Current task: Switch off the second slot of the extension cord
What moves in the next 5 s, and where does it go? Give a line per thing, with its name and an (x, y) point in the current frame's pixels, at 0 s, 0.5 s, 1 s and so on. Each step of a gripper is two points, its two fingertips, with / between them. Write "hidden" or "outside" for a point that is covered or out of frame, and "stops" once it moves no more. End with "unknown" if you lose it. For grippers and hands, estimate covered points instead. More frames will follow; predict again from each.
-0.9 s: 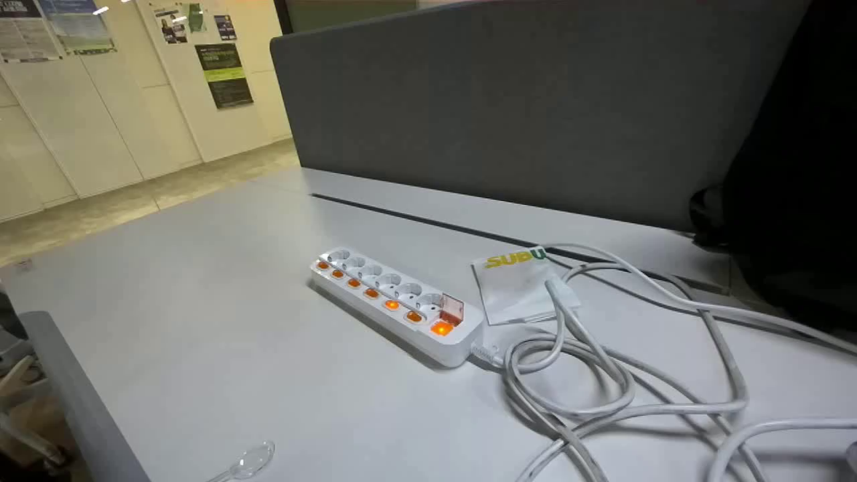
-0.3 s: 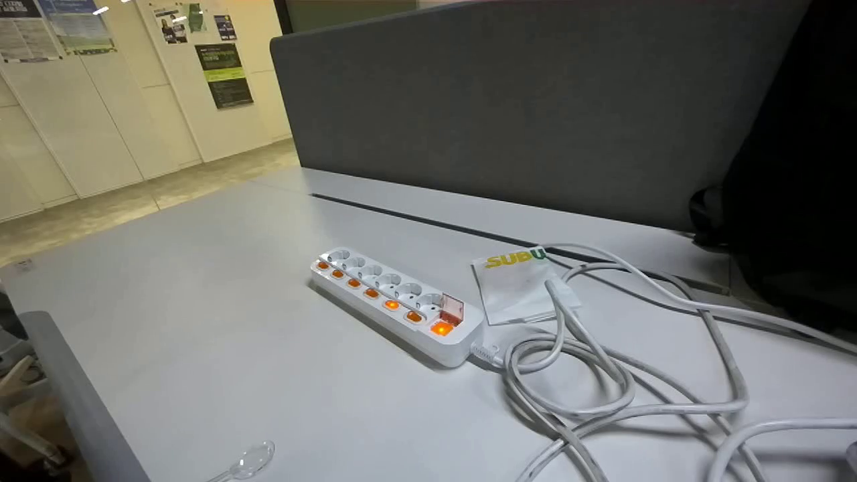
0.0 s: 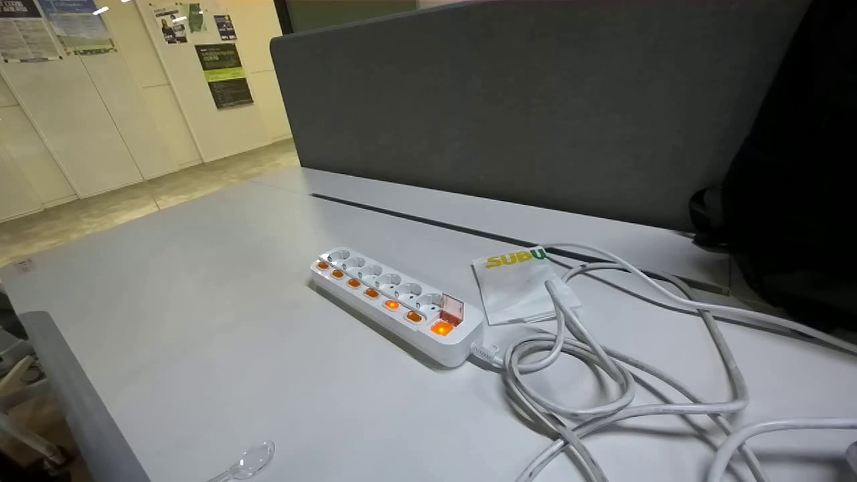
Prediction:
robot gripper: outside outside (374, 134)/(352, 134) (376, 179)/(360, 177) (378, 223)/(367, 220) (378, 261)/(371, 257) (374, 285)/(368, 280) (370, 309)/(364, 304) (382, 305)/(376, 300) (390, 304)/(384, 299) (391, 307)/(386, 303)

